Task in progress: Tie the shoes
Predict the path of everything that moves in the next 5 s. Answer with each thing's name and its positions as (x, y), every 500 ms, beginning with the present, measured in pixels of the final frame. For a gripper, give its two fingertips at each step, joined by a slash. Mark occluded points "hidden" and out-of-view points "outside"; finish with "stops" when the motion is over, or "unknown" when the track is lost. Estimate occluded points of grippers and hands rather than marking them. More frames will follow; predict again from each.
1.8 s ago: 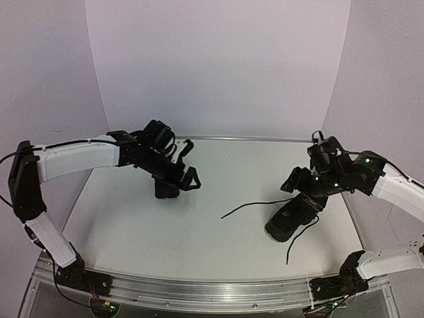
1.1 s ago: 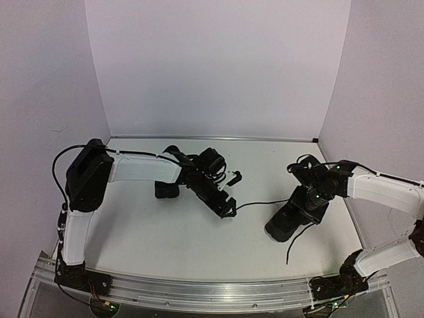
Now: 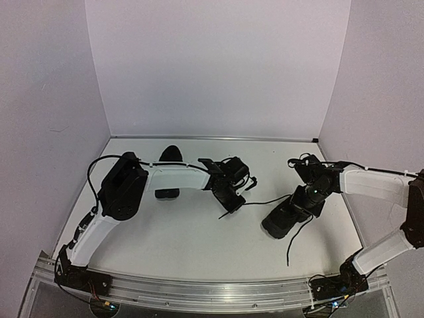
black lace-up shoe: (291, 211) (248, 192) (211, 207) stops
left gripper: (231, 213)/(233, 212) (195, 162)/(197, 160) (157, 197)/(160, 196) (161, 200)/(164, 199) (165, 203)/(168, 201) (166, 203)/(168, 201) (166, 193)/(169, 192) (166, 180)/(168, 179) (160, 183)/(161, 182) (165, 189)/(166, 188) (177, 192)/(179, 190)
right gripper: (293, 205)/(305, 215) (257, 189)/(266, 195) (215, 203)/(226, 209) (235, 217)/(250, 219) (254, 231)/(274, 229) (261, 238)/(275, 234) (259, 227)/(264, 227) (237, 180)/(239, 182) (196, 163)/(198, 165) (183, 170)/(189, 174) (186, 172)/(198, 179)

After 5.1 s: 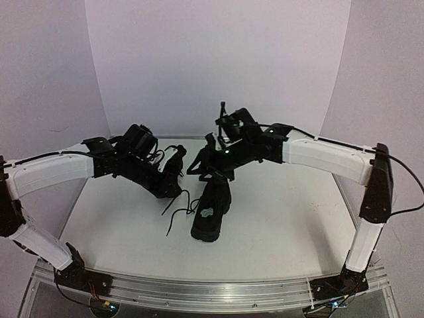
left gripper: (180, 193)/(182, 191) (196, 189)/(197, 188) (198, 190)/(199, 189) (198, 191)/(200, 190) (199, 198)/(200, 196) (197, 197)/(199, 196) (195, 191)/(196, 190) (197, 187)/(198, 186) (200, 187)/(201, 185) (203, 194)/(204, 192) (208, 195)/(209, 193)
right gripper: (187, 173)/(199, 180) (217, 197)/(227, 201) (212, 203)/(222, 208) (210, 201)/(219, 208) (209, 195)/(217, 202) (210, 191)/(217, 197) (214, 188)/(217, 192) (215, 184)/(218, 186) (217, 179)/(219, 181) (220, 178)/(222, 181) (221, 179)/(223, 181)

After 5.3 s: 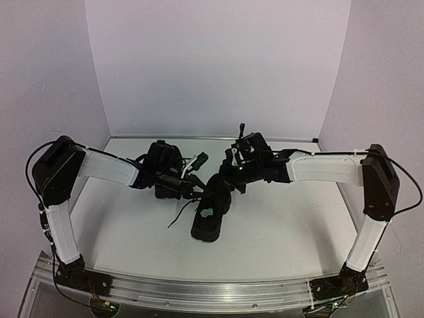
right gripper: (221, 179)/(223, 182) (224, 180)/(226, 183) (225, 181)/(227, 183) (224, 181)/(227, 186) (224, 182)/(228, 191) (223, 184)/(228, 193) (222, 183)/(227, 193) (224, 181)/(230, 188) (226, 183)/(230, 191) (226, 188)/(229, 196) (221, 193)/(225, 199)

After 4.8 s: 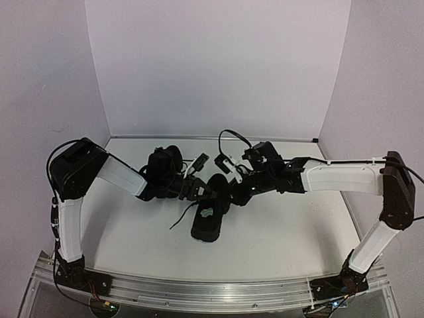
left gripper: (216, 195)/(217, 193) (216, 195)/(217, 193) (215, 194)/(215, 192) (193, 179)/(193, 176) (167, 207)/(170, 205) (166, 229)/(176, 228) (177, 226)/(181, 225) (183, 226)/(187, 224) (182, 221)/(185, 219) (152, 197)/(155, 190) (135, 189)/(138, 181)
right gripper: (224, 191)/(228, 199) (220, 194)/(223, 198) (220, 194)/(222, 196) (229, 188)/(230, 191) (235, 193)/(237, 195) (239, 197)/(240, 200) (241, 209)/(242, 212) (236, 212)/(237, 214) (237, 211)/(238, 213) (273, 211)/(274, 213) (289, 213)/(290, 215)

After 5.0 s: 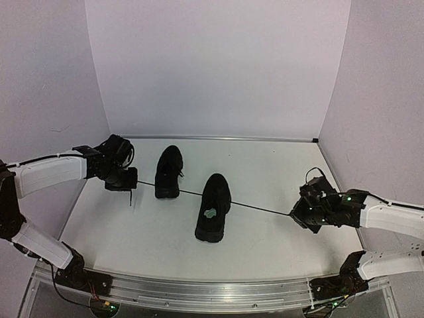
left gripper: (134, 189)/(137, 182) (128, 191)/(132, 186) (134, 203)/(138, 199) (139, 180)/(153, 175) (138, 167)/(157, 156) (176, 211)/(182, 208) (182, 212)/(185, 210) (183, 212)/(185, 211) (189, 198)/(192, 196) (193, 178)/(195, 176) (195, 170)/(196, 168)
right gripper: (289, 213)/(291, 215) (290, 212)/(293, 214) (285, 214)/(289, 219) (275, 176)/(298, 193) (256, 129)/(279, 142) (226, 150)/(250, 153) (241, 142)/(262, 150) (251, 138)/(269, 149) (247, 141)/(260, 152) (226, 152)/(235, 159) (208, 159)/(216, 164)

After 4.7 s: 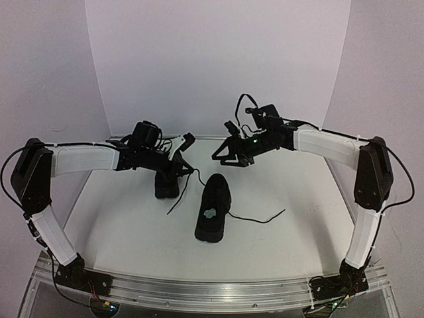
left gripper: (193, 172)/(194, 170) (196, 168)/(197, 166) (197, 166)/(199, 164) (197, 166)/(198, 164) (197, 167)/(198, 165) (196, 168)/(198, 166) (196, 173)/(198, 171) (199, 181)/(198, 175) (202, 185)/(198, 175) (209, 183)/(206, 173) (212, 186)/(211, 180)
right gripper: (212, 158)/(221, 164) (206, 160)/(213, 164) (202, 163)/(210, 166) (202, 168)/(210, 170) (199, 171)/(206, 173) (200, 171)/(203, 173) (203, 170)/(204, 171) (207, 170)/(208, 171) (211, 172)/(213, 174) (211, 168)/(213, 170) (217, 172)/(223, 175)

